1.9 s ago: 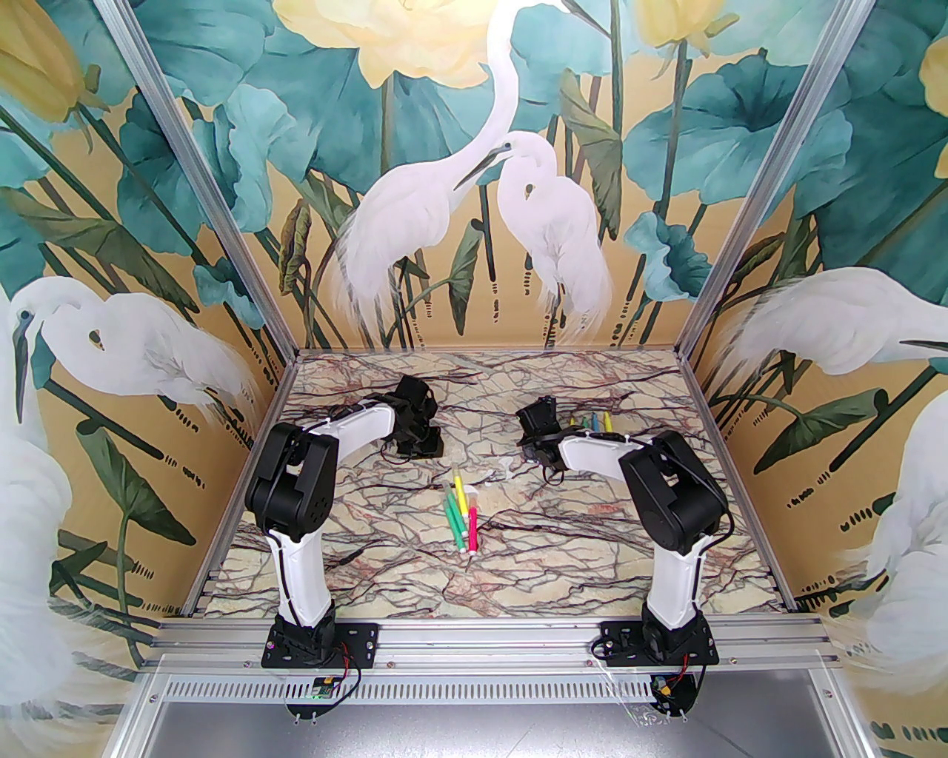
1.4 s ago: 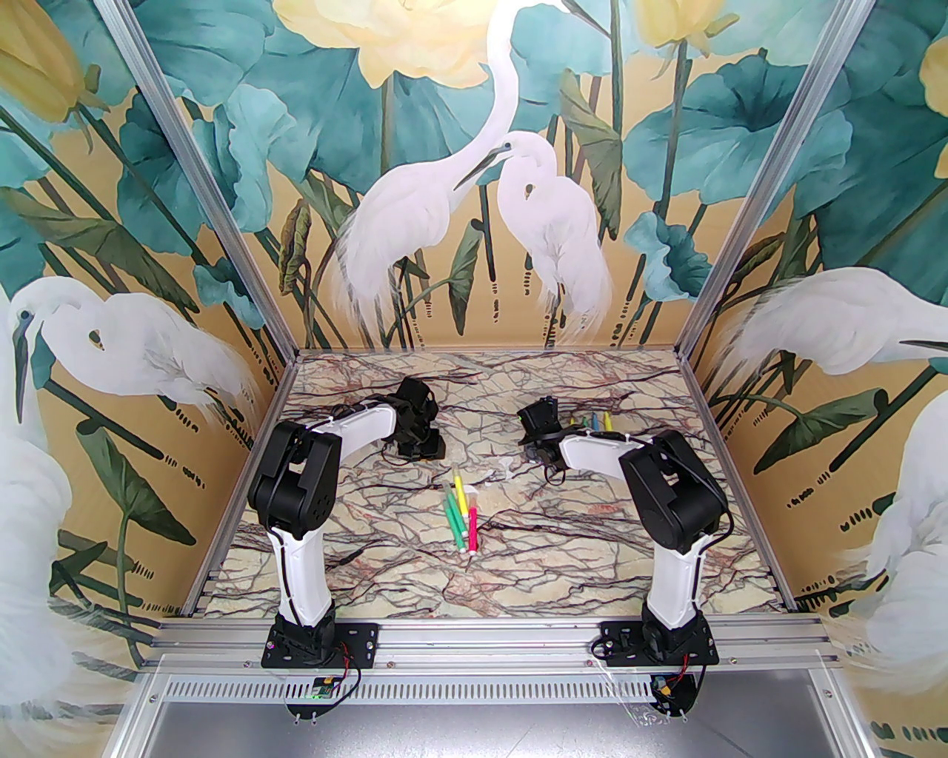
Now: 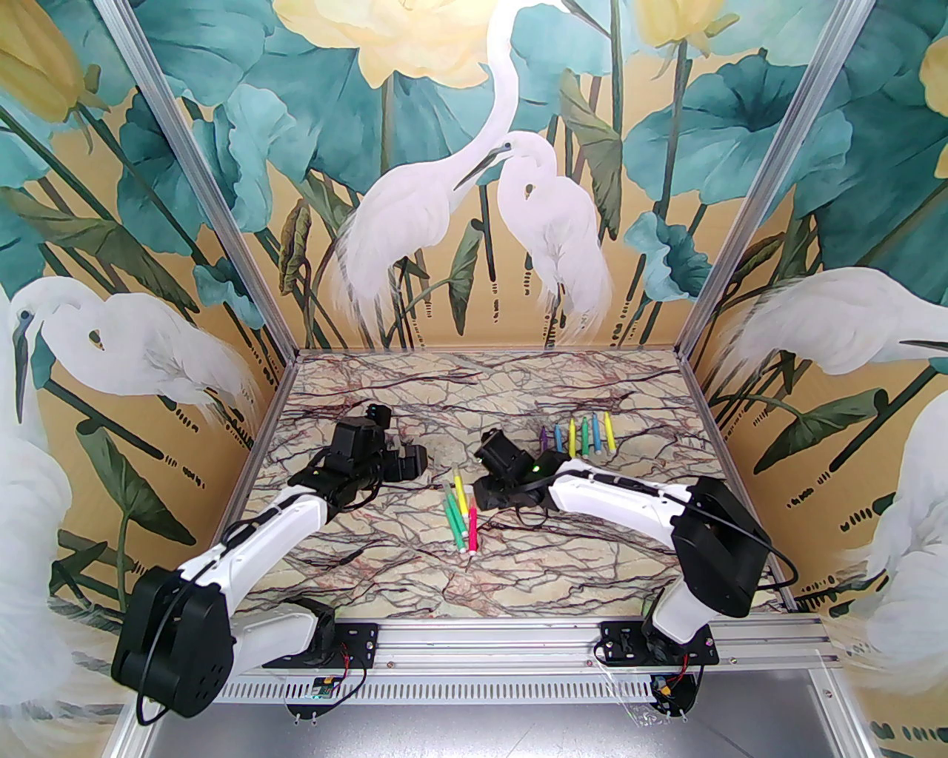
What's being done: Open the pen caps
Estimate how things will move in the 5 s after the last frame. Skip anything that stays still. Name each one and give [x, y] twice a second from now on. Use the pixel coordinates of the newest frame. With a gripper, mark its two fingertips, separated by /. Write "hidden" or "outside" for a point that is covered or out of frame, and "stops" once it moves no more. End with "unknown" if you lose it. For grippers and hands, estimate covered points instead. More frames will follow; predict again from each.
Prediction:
pink highlighter pen: [472, 529] [476, 529] [479, 529] [483, 528] [488, 525] [493, 523] [497, 500] [498, 482] stops
translucent pink pen cap: [472, 502] hidden hidden hidden hidden hidden hidden [490, 451] stops
left gripper: [427, 454]/[424, 468] [424, 454]/[421, 468] [422, 454]/[419, 468] [422, 455]/[419, 468] [426, 455]/[423, 469] [430, 456]/[427, 469] [454, 447]/[451, 460] [477, 442]/[474, 454] [489, 446]/[486, 456] [492, 447]/[489, 454] [493, 446]/[492, 449]
right gripper: [472, 499]/[481, 506] [473, 511]/[484, 515] [474, 524]/[486, 523] [477, 531]/[489, 528] [484, 528]/[493, 526] [490, 526]/[498, 524] [494, 503]/[499, 504] [495, 485]/[500, 488] [493, 483]/[497, 486] [490, 485]/[495, 488] [486, 487]/[492, 490]

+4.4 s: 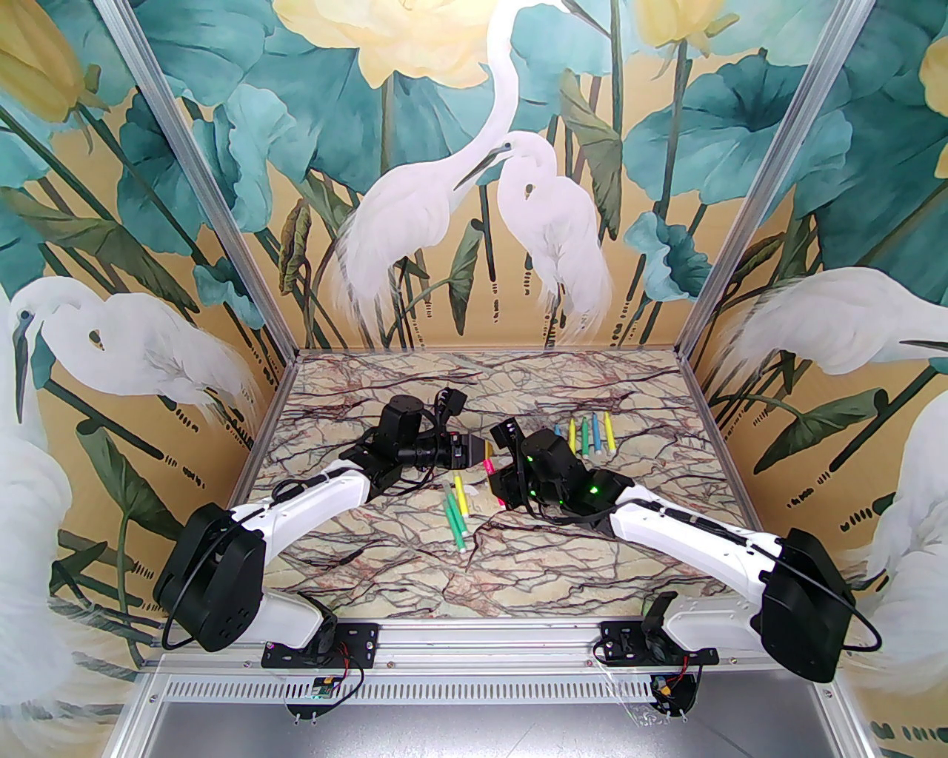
pink highlighter pen: [495, 484] [496, 482] [497, 480] [503, 480] [517, 490] [528, 471] [528, 450] [531, 450] [530, 449] [530, 449] hidden
translucent pink pen cap: [486, 452] [487, 449] [489, 447] [489, 438] [476, 416] [468, 415] hidden hidden hidden hidden [440, 452]
left gripper: [492, 447]/[489, 454] [493, 446]/[491, 450] [493, 444]/[492, 447] [492, 435]/[491, 438] [479, 411]/[478, 415] [467, 415]/[464, 417] [451, 436]/[446, 438] [443, 448]/[438, 449] [443, 449]/[437, 450] [455, 443]/[441, 447] [443, 423]/[437, 435]
right gripper: [490, 484]/[496, 487] [487, 487]/[493, 490] [487, 487]/[493, 490] [493, 490]/[499, 493] [508, 503]/[514, 506] [521, 484]/[527, 484] [522, 460]/[529, 458] [527, 459]/[535, 457] [526, 459]/[536, 457] [524, 457]/[538, 454] [484, 465]/[496, 466]

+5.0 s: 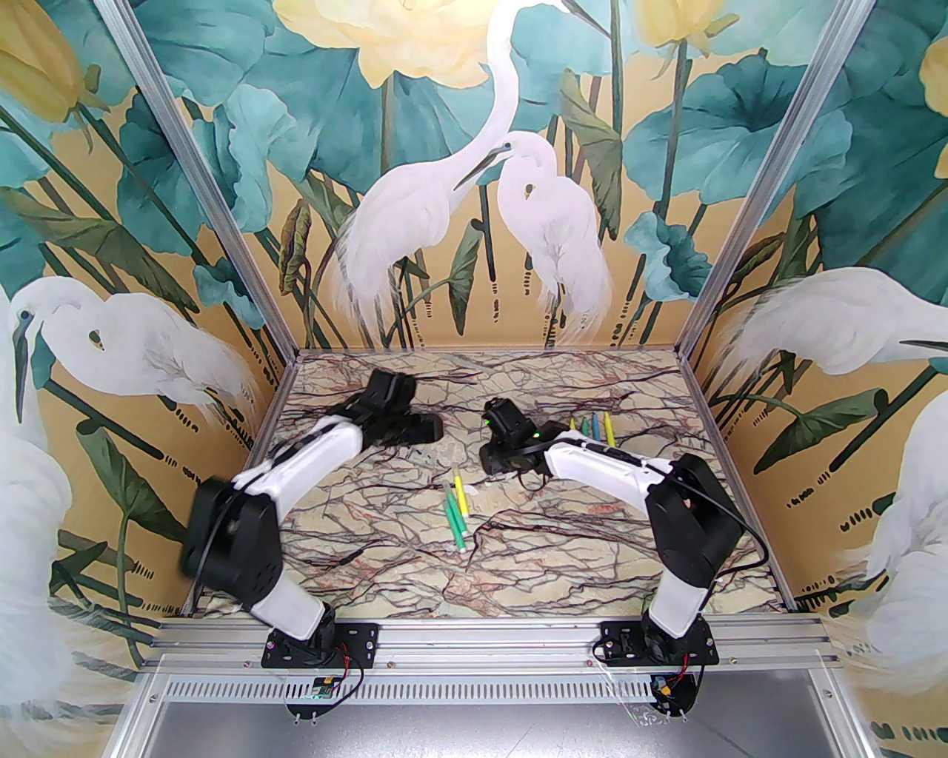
yellow highlighter pen: [462, 497] [462, 497] [462, 497] [467, 496] [471, 494] [471, 494] [475, 498] [478, 490] [473, 478] [468, 473] [467, 472]
translucent yellow pen cap: [456, 472] hidden hidden hidden hidden hidden hidden [465, 457] [461, 452] [457, 446] [455, 445]
left gripper: [443, 423]/[437, 435] [430, 433]/[425, 446] [417, 443]/[413, 456] [409, 449]/[406, 462] [409, 448]/[406, 461] [410, 447]/[407, 460] [416, 449]/[414, 462] [434, 447]/[431, 459] [451, 442]/[448, 454] [459, 440]/[457, 450] [459, 440]/[458, 447]
right gripper: [484, 465]/[496, 466] [474, 477]/[487, 477] [464, 490]/[477, 487] [463, 497]/[474, 494] [468, 498]/[476, 495] [468, 500]/[476, 497] [473, 504]/[480, 501] [476, 498]/[482, 497] [471, 488]/[477, 489] [465, 482]/[471, 485] [464, 481]/[470, 484]

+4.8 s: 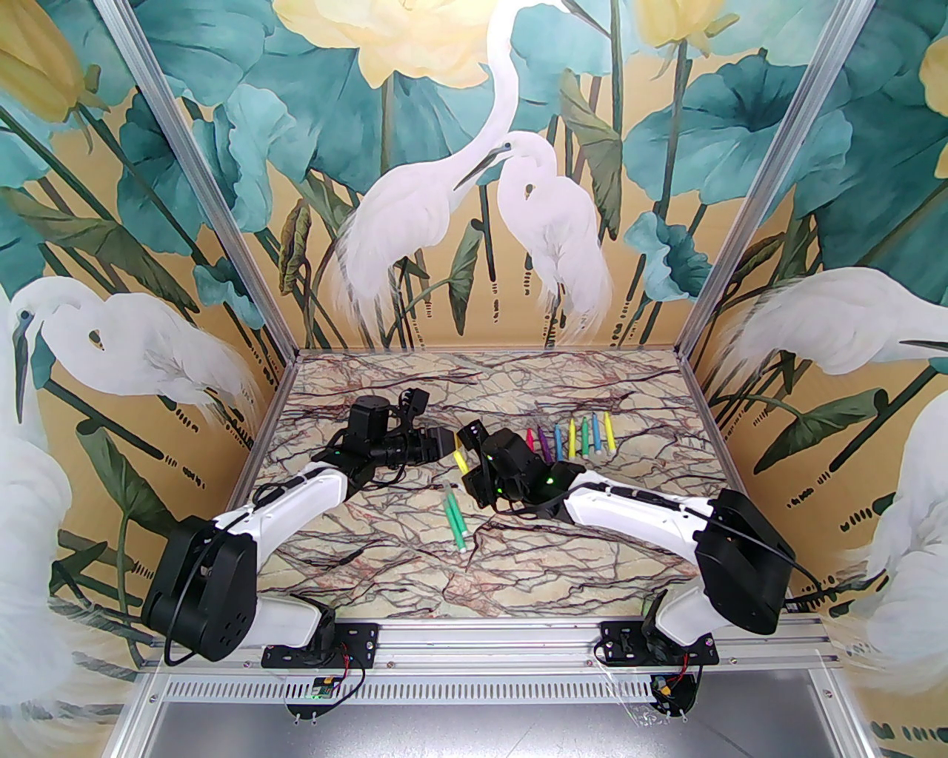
yellow highlighter pen: [467, 472] [467, 472] [471, 471] [477, 469] [498, 491] [515, 479] [518, 464] hidden hidden hidden hidden
translucent yellow pen cap: [455, 446] [455, 444] [458, 443] [464, 442] [462, 418] [456, 421] hidden hidden hidden hidden [452, 460]
left gripper: [459, 440]/[458, 449] [459, 440]/[458, 444] [462, 439]/[460, 443] [467, 437]/[465, 442] [466, 413]/[465, 418] [460, 417]/[458, 421] [458, 437]/[454, 440] [455, 453]/[450, 456] [455, 457]/[450, 459] [463, 452]/[453, 457] [453, 436]/[446, 446]
right gripper: [464, 481]/[470, 484] [464, 481]/[470, 484] [464, 482]/[470, 485] [468, 483]/[474, 486] [492, 507]/[498, 510] [510, 498]/[515, 500] [515, 479]/[522, 478] [520, 469]/[527, 468] [520, 469]/[529, 468] [518, 470]/[530, 468] [510, 468]/[523, 467]

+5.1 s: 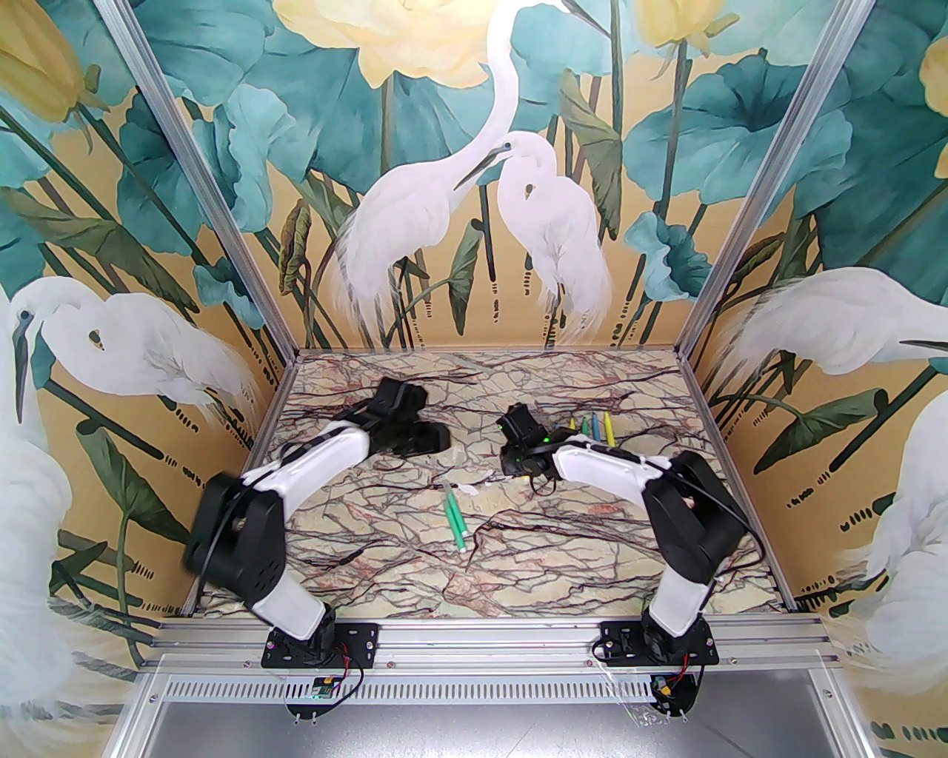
green highlighter pen: [458, 514] [458, 514] [458, 514] [458, 514] [459, 512] [461, 510] [464, 503] [468, 492] [470, 483] stops
translucent green pen cap: [447, 489] [447, 489] hidden hidden hidden hidden hidden hidden [460, 456] stops
left gripper: [450, 432]/[444, 444] [425, 452]/[421, 464] [416, 459]/[413, 471] [414, 460]/[411, 473] [413, 460]/[410, 474] [412, 460]/[410, 473] [419, 456]/[416, 469] [432, 451]/[429, 463] [444, 447]/[442, 458] [453, 446]/[451, 455] [459, 446]/[458, 451]
right gripper: [508, 468]/[521, 466] [466, 490]/[479, 489] [454, 504]/[467, 502] [452, 515]/[465, 511] [456, 517]/[467, 513] [460, 516]/[468, 511] [463, 508]/[470, 505] [467, 496]/[473, 495] [469, 486]/[475, 488] stops

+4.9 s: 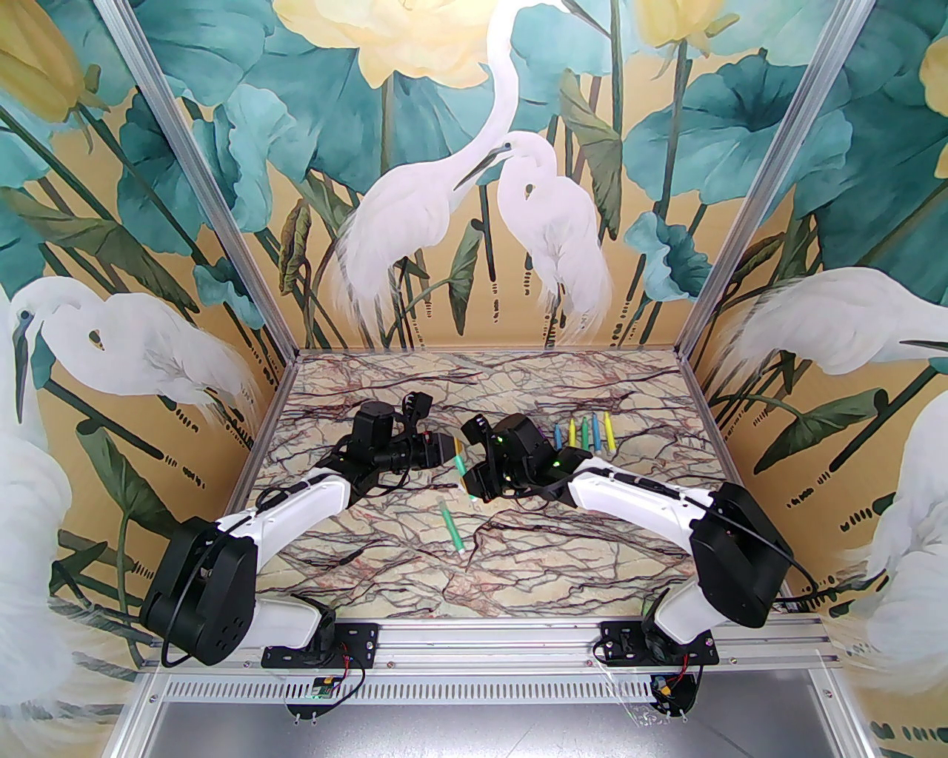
green highlighter pen: [467, 478] [467, 477] [469, 477] [474, 478] [479, 478] [483, 477] [484, 472] [481, 468] [481, 469] [493, 484] [507, 502]
translucent green pen cap: [455, 452] [456, 450] [457, 450] [462, 452] [465, 452] [468, 450] [468, 444] [467, 438] [468, 440] [462, 428] [453, 412]
left gripper: [459, 446]/[458, 452] [461, 446]/[459, 450] [462, 446]/[460, 450] [467, 446]/[465, 450] [470, 446]/[469, 450] [474, 444]/[472, 448] [474, 438]/[473, 442] [473, 433]/[472, 437] [474, 435]/[472, 439] [468, 422]/[466, 427] [459, 406]/[458, 410]
right gripper: [465, 483]/[471, 486] [462, 482]/[468, 485] [463, 482]/[469, 485] [470, 486]/[476, 489] [474, 487]/[480, 489] [479, 486]/[485, 489] [481, 485]/[487, 488] [476, 484]/[482, 487] [476, 481]/[482, 484] [490, 498]/[496, 500] [505, 517]/[511, 520]

